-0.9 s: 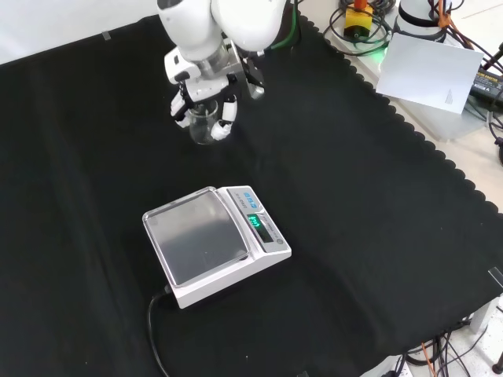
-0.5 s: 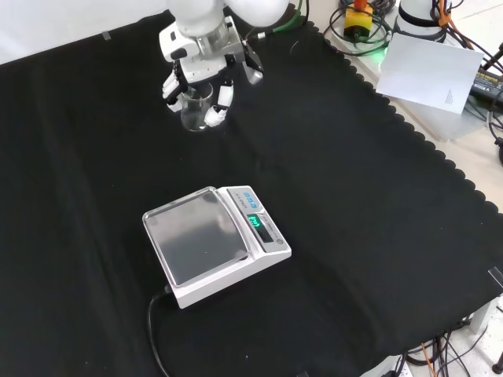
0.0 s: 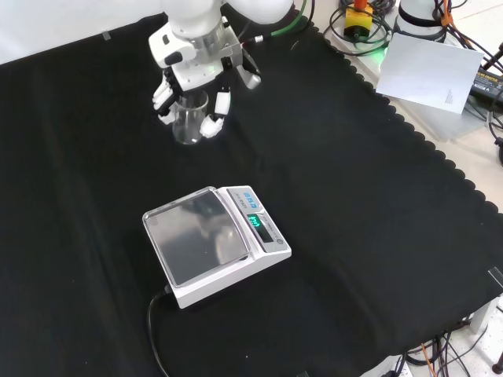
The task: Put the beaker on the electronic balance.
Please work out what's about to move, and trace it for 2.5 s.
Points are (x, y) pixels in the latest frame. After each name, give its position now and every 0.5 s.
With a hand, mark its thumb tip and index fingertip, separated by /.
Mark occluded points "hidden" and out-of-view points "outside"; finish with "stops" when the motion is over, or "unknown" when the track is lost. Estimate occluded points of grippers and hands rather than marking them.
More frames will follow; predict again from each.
clear glass beaker: (189, 117) (168, 155) (154, 214) (182, 226) (224, 223) (218, 225)
white robot hand: (206, 130)/(168, 119) (189, 167)/(144, 159) (176, 226)/(127, 221) (203, 238)/(158, 236) (244, 229)/(202, 232) (244, 233)/(163, 238)

